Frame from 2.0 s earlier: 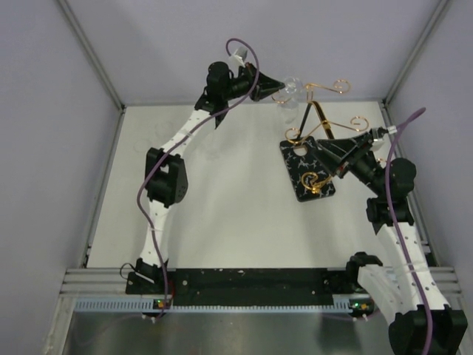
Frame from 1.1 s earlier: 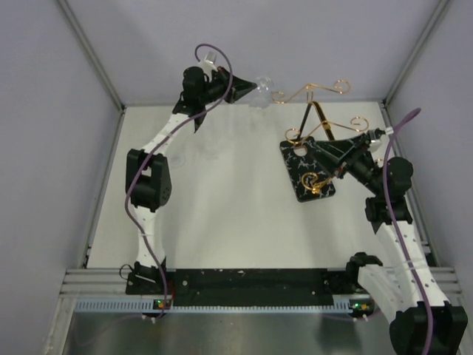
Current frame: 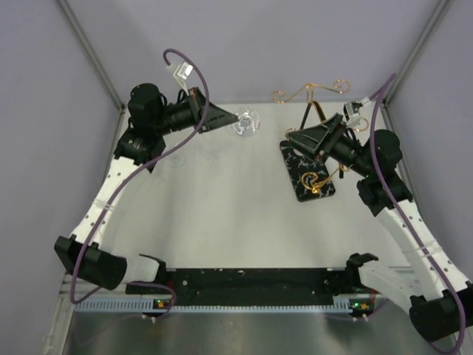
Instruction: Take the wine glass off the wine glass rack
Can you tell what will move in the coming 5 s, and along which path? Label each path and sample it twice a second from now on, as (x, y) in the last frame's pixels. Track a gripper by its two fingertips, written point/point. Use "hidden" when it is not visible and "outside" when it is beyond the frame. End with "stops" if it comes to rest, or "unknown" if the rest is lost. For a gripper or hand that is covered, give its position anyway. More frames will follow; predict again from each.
clear wine glass: (245, 123) (243, 138) (248, 142) (252, 146) (259, 152) (260, 151) (260, 150) (259, 150) (260, 149) (272, 152) (284, 186)
robot's left gripper: (237, 117)/(237, 117) (228, 135)/(228, 135) (219, 141)/(219, 141) (228, 153)/(228, 153) (234, 174)/(234, 174) (240, 178)/(240, 178) (241, 179)/(241, 179) (242, 184)/(242, 184) (241, 193)/(242, 201) (238, 194)/(240, 204) (246, 171)/(251, 183)
robot's right gripper: (287, 134)/(289, 141) (290, 153)/(291, 157) (297, 149)/(295, 152) (287, 160)/(281, 165) (267, 153)/(261, 163) (247, 160)/(245, 165) (247, 160)/(246, 163) (245, 164)/(245, 166) (248, 164)/(247, 166) (257, 169)/(257, 170) (277, 209)/(278, 209)

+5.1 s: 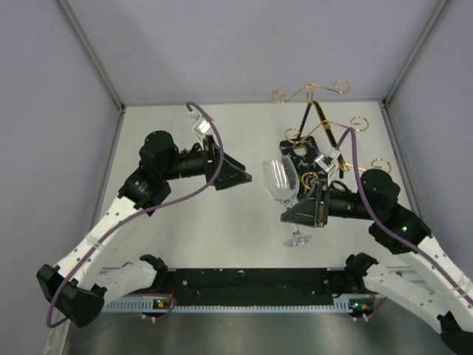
clear wine glass: (286, 194) (297, 210) (285, 209) (275, 209) (271, 209) (268, 209) (268, 207) (267, 209) (260, 196) (239, 182) (220, 163)
robot's left gripper: (245, 168)/(251, 176) (248, 162)/(249, 157) (250, 180)/(252, 172) (248, 186)/(250, 180) (246, 191)/(248, 187) (247, 194)/(248, 192) (247, 196)/(248, 195) (245, 202)/(245, 202) (240, 191)/(240, 191) (219, 172)/(219, 172) (196, 150)/(196, 150)
robot's right gripper: (281, 216)/(282, 215) (296, 233)/(296, 231) (289, 224)/(290, 222) (283, 226)/(283, 223) (276, 227)/(276, 225) (277, 226)/(277, 223) (280, 223)/(280, 221) (279, 219)/(281, 211) (283, 215)/(288, 202) (292, 209)/(299, 196) (286, 212)/(295, 200)

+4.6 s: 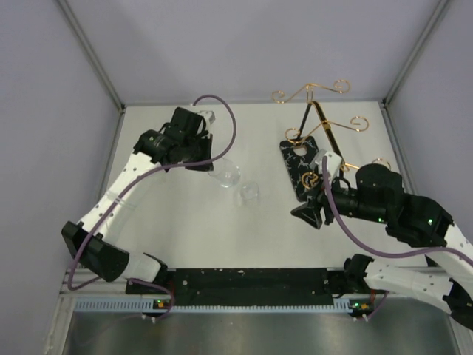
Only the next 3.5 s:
clear wine glass: (233, 178) (216, 158) (205, 156) (199, 163) (192, 169) stops
robot's left gripper: (211, 168)/(211, 168) (194, 147)/(194, 147) (183, 147)/(183, 147) (177, 155)/(177, 155) (175, 158)/(177, 158) (173, 159)/(183, 160) (168, 142)/(182, 142) (169, 139)/(196, 140)
robot's right gripper: (291, 211)/(299, 198) (285, 213)/(294, 201) (283, 216)/(293, 203) (280, 216)/(291, 203) (281, 218)/(292, 204) (280, 219)/(292, 204) (271, 207)/(292, 190) (270, 179)/(296, 168)

